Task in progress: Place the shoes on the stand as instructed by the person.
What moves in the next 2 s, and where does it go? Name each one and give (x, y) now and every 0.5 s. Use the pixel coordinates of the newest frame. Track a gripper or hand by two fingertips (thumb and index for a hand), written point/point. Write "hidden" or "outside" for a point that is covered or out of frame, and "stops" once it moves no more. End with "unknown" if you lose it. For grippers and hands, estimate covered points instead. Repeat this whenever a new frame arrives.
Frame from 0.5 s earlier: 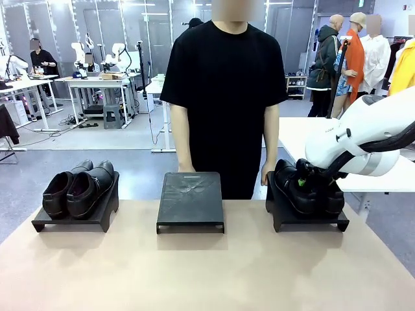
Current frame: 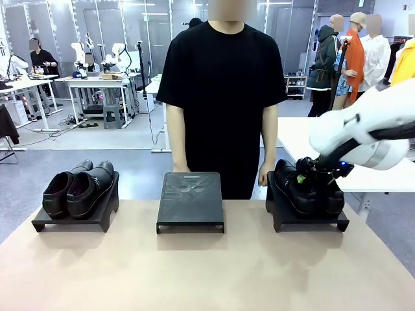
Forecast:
hand on the left: (189, 185)/(184, 190) (169, 189)/(165, 193) (154, 191)/(151, 194) (147, 191)/(143, 194) (152, 192)/(148, 196)
hand on the right: (259, 185)/(263, 186) (237, 187)/(241, 190) (226, 187)/(230, 191) (220, 187)/(224, 192) (226, 189)/(230, 193)
robot's right gripper: (326, 182)/(300, 180) (356, 188)/(335, 172) outside outside outside

